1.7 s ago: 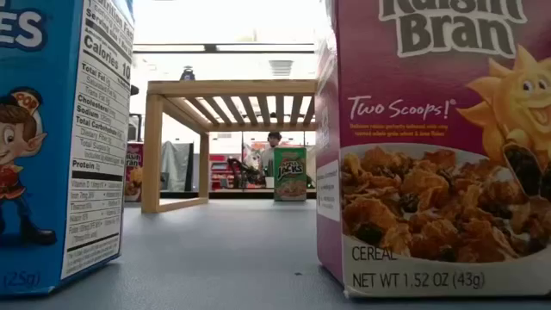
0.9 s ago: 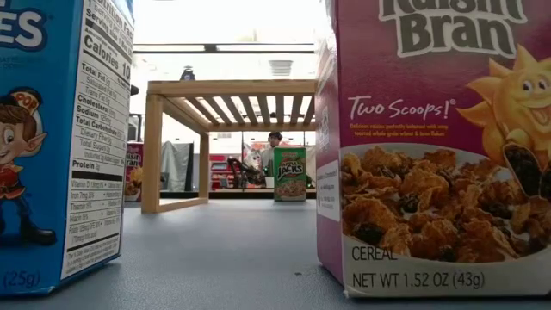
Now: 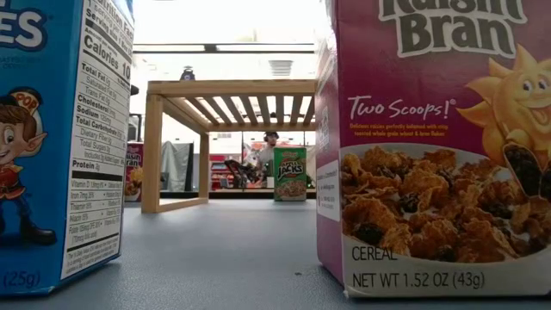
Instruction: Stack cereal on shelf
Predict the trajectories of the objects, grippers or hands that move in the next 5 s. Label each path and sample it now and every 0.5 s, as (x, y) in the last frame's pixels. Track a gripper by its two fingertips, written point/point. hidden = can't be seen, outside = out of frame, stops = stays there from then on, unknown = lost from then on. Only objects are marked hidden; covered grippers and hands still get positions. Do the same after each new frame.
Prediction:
robot's right gripper: (433, 95)/(433, 95) (433, 95)/(433, 95) (433, 95)/(433, 95) (433, 94)/(433, 94) (431, 80)/(431, 80) (426, 37)/(426, 37) (432, 52)/(433, 53) (428, 59)/(434, 61) (428, 102)/(448, 98) (422, 103)/(439, 98) (394, 36)/(398, 41)

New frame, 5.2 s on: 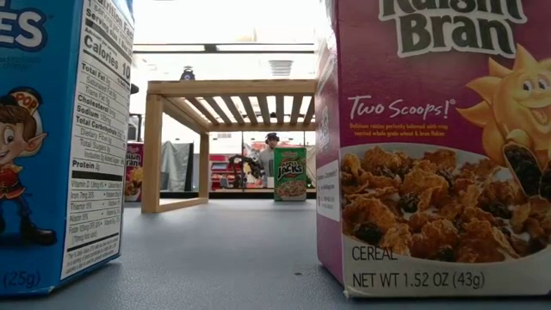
robot's right gripper: (397, 51)/(401, 52) (420, 99)/(424, 102) (431, 124)/(431, 126) (429, 133)/(427, 133) (426, 137)/(424, 134) (429, 153)/(427, 149) (434, 158)/(432, 156) (440, 154)/(439, 153) (419, 100)/(421, 99) (390, 46)/(390, 48) (364, 48)/(362, 51)

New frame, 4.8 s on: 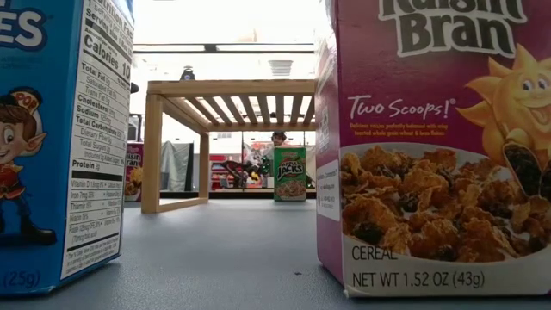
robot's right gripper: (370, 43)/(368, 46) (355, 57)/(353, 61) (351, 55)/(348, 60) (351, 54)/(347, 62) (353, 64)/(349, 72) (356, 68)/(353, 73) (367, 58)/(364, 63) (374, 67)/(370, 71) (373, 73)/(369, 76) (374, 70)/(368, 76) (376, 64)/(370, 71)

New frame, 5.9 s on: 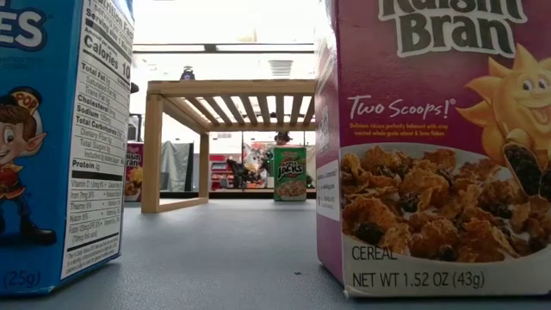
robot's left gripper: (138, 89)/(138, 89) (138, 87)/(138, 87) (135, 45)/(135, 45) (127, 11)/(132, 9) (147, 15)/(152, 10) (159, 62)/(163, 63) (149, 88)/(154, 87) (143, 114)/(140, 115) (141, 127)/(132, 126) (145, 136)/(135, 137) (141, 150)/(133, 150)
robot's right gripper: outside/(396, 8) outside (414, 11)/(407, 25) (414, 15)/(407, 28) (414, 15)/(407, 28) (414, 14)/(407, 28) (414, 15)/(407, 28) (414, 19)/(407, 33) (413, 24)/(406, 37) stops

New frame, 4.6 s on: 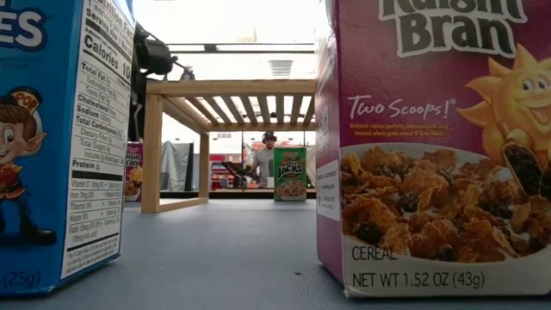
small purple Raisin Bran box: (132, 172) (131, 170) (131, 167) (137, 143) (151, 88) (179, 40) (210, 25) (232, 23) (247, 18) (258, 13) (267, 9)
robot's left gripper: (144, 139)/(134, 140) (140, 152)/(133, 152) (136, 154)/(131, 153) (137, 132)/(134, 130) (145, 81)/(143, 77) (175, 29)/(174, 21) (205, 11)/(204, 1) (221, 20)/(220, 10) outside outside outside
robot's right gripper: (413, 24)/(406, 38) (413, 24)/(406, 38) (413, 24)/(406, 38) (413, 24)/(406, 38) (413, 24)/(406, 38) (412, 18)/(405, 33) (393, 4)/(386, 21) outside/(356, 7) outside/(312, 1) outside/(286, 1) (271, 1)/(274, 16)

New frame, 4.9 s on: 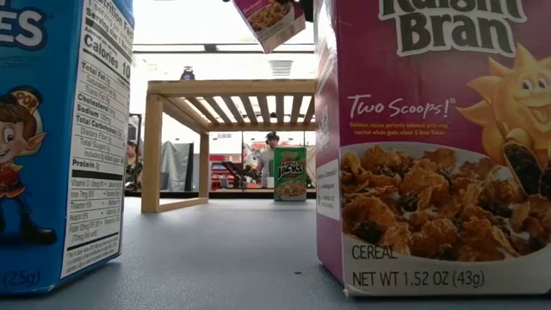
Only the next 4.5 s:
robot's right gripper: outside/(275, 14) (276, 3)/(277, 12) outside outside (394, 22)/(388, 29) (396, 40)/(390, 46) (397, 54)/(392, 59) (390, 70)/(386, 74) (383, 84)/(380, 87) (383, 87)/(378, 93)

